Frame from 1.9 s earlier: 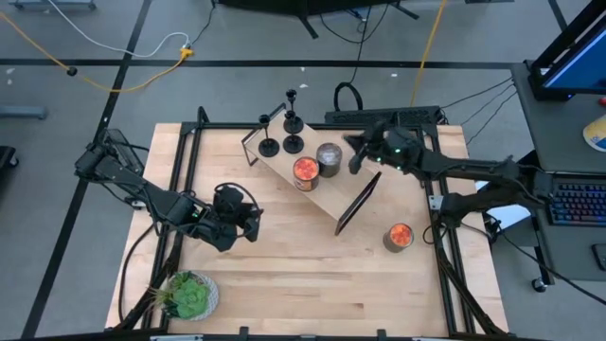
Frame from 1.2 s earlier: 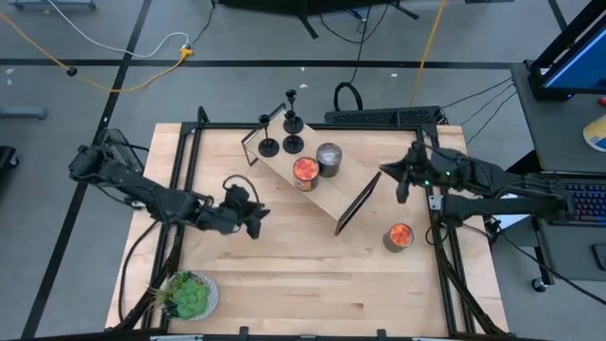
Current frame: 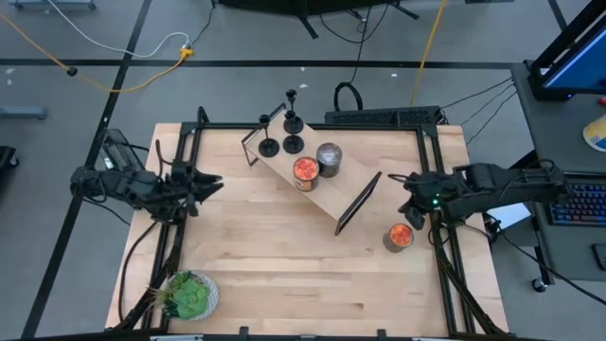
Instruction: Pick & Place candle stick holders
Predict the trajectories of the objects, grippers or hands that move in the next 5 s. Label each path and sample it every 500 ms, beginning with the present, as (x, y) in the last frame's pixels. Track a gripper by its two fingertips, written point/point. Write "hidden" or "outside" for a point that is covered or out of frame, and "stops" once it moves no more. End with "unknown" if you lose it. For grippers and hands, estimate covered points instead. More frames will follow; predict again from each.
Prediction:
gray glass candle with orange top: (398, 238) (398, 238) (398, 238) (398, 238) (398, 238) (397, 238) (397, 236) (395, 230) (387, 221) (362, 199) (344, 185)
robot's right gripper: (398, 211)/(398, 211) (419, 223)/(423, 218) (411, 226)/(419, 217) (408, 229)/(416, 220) (402, 231)/(410, 223) (405, 229)/(408, 226) (407, 227)/(407, 227) (411, 219)/(411, 219) (401, 210)/(401, 210) (371, 187)/(371, 187) (352, 172)/(352, 172)

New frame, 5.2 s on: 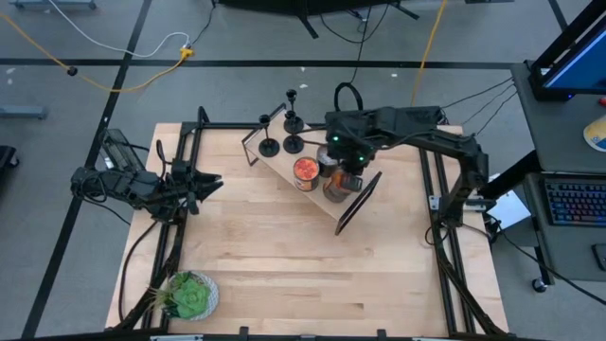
robot's left gripper: (222, 177)/(224, 183) (222, 177)/(224, 183) (222, 177)/(224, 183) (222, 177)/(224, 183) (222, 177)/(224, 183) (223, 177)/(224, 184) (230, 195)/(228, 204) (234, 200)/(232, 210) stops
robot's right gripper: (346, 172)/(346, 172) (339, 170)/(339, 170) (337, 170)/(338, 168) (338, 166)/(338, 165) (363, 161)/(363, 161) (375, 170)/(375, 170) (385, 175)/(385, 175) (384, 181)/(384, 180) (387, 185)/(387, 185) (389, 189)/(389, 188) (388, 193)/(388, 193)

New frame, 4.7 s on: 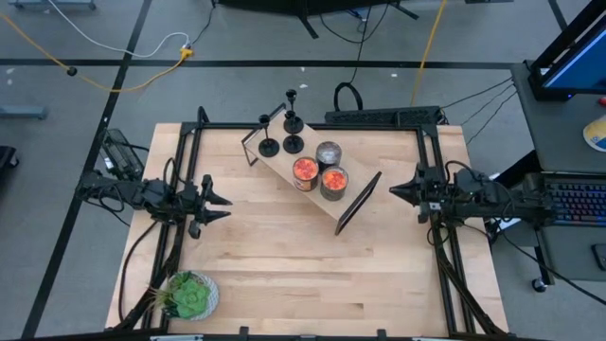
robot's right gripper: (390, 190)/(390, 190) (385, 195)/(385, 194) (379, 198)/(379, 197) stops

